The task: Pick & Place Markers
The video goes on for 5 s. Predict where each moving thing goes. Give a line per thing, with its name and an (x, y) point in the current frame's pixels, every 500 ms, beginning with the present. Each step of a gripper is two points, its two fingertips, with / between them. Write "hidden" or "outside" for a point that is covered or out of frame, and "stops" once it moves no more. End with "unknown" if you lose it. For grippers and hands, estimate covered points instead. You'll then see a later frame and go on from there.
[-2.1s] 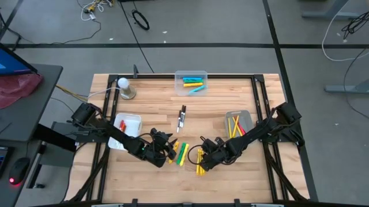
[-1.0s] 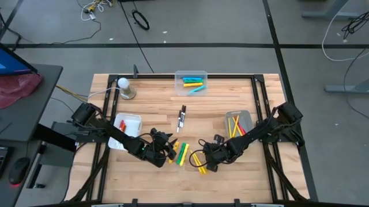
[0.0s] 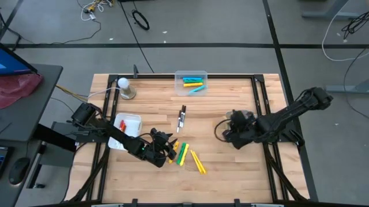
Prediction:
robot's left gripper: (173, 134)/(178, 139) (173, 134)/(178, 138) (173, 134)/(178, 138) (173, 134)/(178, 138) (173, 134)/(178, 138) (175, 131)/(179, 136) (176, 122)/(181, 126) (174, 124)/(181, 128) (172, 125)/(177, 128) (170, 126)/(173, 128) (170, 128)/(171, 128)
robot's right gripper: (228, 123)/(228, 123) (236, 128)/(236, 128) (233, 125)/(236, 125) (230, 127)/(234, 125) (221, 134)/(222, 131) (214, 154)/(213, 150) (209, 166)/(207, 161) (208, 165)/(206, 157) stops

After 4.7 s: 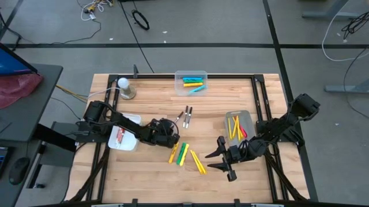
brown-capped marker: (176, 121) (172, 124) (161, 135) (123, 136) stops
gray-capped marker: (186, 116) (187, 117) (190, 117) (192, 118) (195, 119) (198, 119) (200, 120) (202, 121) (206, 122) (208, 123) (199, 121)
black-capped marker: (189, 117) (192, 118) (196, 119) (199, 120) (202, 122) (206, 123) (209, 125) hidden hidden (211, 126) hidden
robot's left gripper: (171, 127)/(172, 128) (168, 129)/(169, 130) (159, 141)/(160, 142) (119, 145)/(120, 145) (119, 143)/(120, 144) (115, 138)/(121, 140) (153, 130)/(158, 135) (164, 131)/(168, 136) stops
robot's right gripper: (207, 166)/(205, 158) (207, 167)/(205, 159) (206, 167)/(205, 159) (206, 167)/(204, 160) (206, 167)/(204, 159) (206, 167)/(204, 159) (197, 149)/(198, 145) (212, 127)/(212, 127) (219, 128)/(219, 128) (213, 123)/(213, 123) (206, 123)/(206, 123)

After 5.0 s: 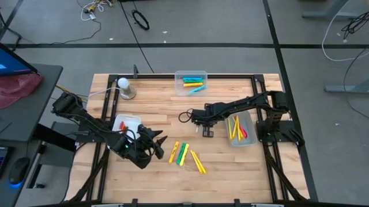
gray-capped marker: (199, 121) (191, 120) (189, 120) (188, 120) stops
orange highlighter: (174, 152) (174, 152) (174, 152) (174, 152) (174, 152) (174, 152) (174, 152) (174, 152) (174, 152) (169, 148) (175, 134)
robot's left gripper: (163, 131)/(168, 136) (167, 125)/(170, 128) (175, 117)/(175, 117) (179, 117)/(179, 117) (180, 121)/(180, 121) (181, 125)/(181, 125) (178, 153)/(178, 153) (173, 153)/(174, 156) (171, 149)/(175, 155) (169, 146)/(172, 149) (172, 140)/(174, 142)
robot's right gripper: (206, 123)/(206, 123) (201, 119)/(201, 119) (203, 124)/(203, 124) (199, 126)/(199, 126) (193, 128)/(193, 128) (195, 127)/(195, 127) (202, 154)/(202, 154) stops

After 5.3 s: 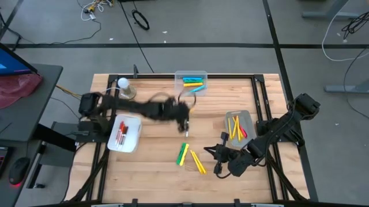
orange highlighter: (186, 114) (187, 102) (189, 89) stops
robot's left gripper: (185, 113)/(186, 116) (187, 81)/(188, 83) (195, 83)/(196, 86) (193, 85)/(194, 88) (191, 83)/(193, 88) (193, 111)/(193, 115) (188, 153)/(189, 157) (187, 152)/(188, 156) (185, 148)/(186, 151) (186, 145)/(187, 148) (186, 145)/(187, 148)
robot's right gripper: (204, 148)/(204, 148) (205, 148)/(205, 148) (205, 148)/(205, 148) (205, 148)/(205, 148) (205, 147)/(205, 147) (204, 149)/(204, 148) (203, 151)/(203, 151) (199, 161)/(200, 156) (197, 167)/(198, 158) (199, 164)/(200, 157) (203, 161)/(204, 156)

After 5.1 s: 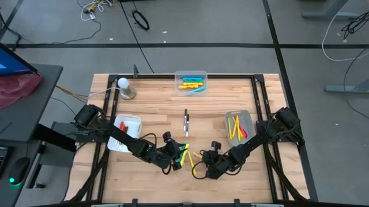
thin yellow marker: (204, 159) (217, 145) (235, 129) (240, 127) stops
green highlighter: (181, 154) (181, 154) (181, 154) (181, 154) (181, 154) (181, 154) (181, 154) (181, 154) (177, 149) (176, 147) (177, 121)
robot's left gripper: (186, 145)/(187, 148) (186, 145)/(187, 148) (187, 145)/(188, 148) (187, 145)/(188, 148) (187, 145)/(188, 148) (186, 134)/(188, 137) (178, 135)/(182, 139) (174, 151)/(179, 156) (177, 147)/(182, 152) (173, 146)/(175, 148) (173, 125)/(174, 127)
robot's right gripper: (203, 159)/(204, 156) (210, 149)/(210, 148) (245, 129)/(245, 129) (242, 128)/(244, 127) (229, 127)/(234, 123) (207, 151)/(208, 143) (204, 160)/(204, 152) (203, 158)/(204, 150) stops

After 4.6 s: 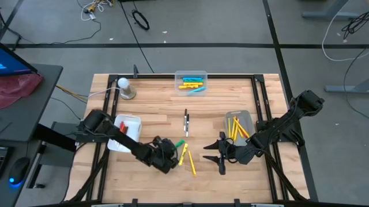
green highlighter: (175, 147) (178, 114) (187, 84) (189, 90) stops
robot's left gripper: (173, 147)/(175, 148) (176, 115)/(177, 117) (187, 82)/(187, 84) (188, 84)/(188, 87) (188, 85)/(189, 89) (188, 86)/(189, 92) (188, 127)/(188, 130) (185, 130)/(187, 133) (181, 118)/(186, 122) (181, 118)/(186, 122) (176, 118)/(181, 122)
robot's right gripper: (203, 157)/(204, 149) (203, 155)/(204, 147) (203, 152)/(204, 145) (203, 152)/(204, 145) (203, 152)/(205, 145) (203, 151)/(205, 144) (204, 155)/(205, 147) (202, 149)/(204, 142) stops

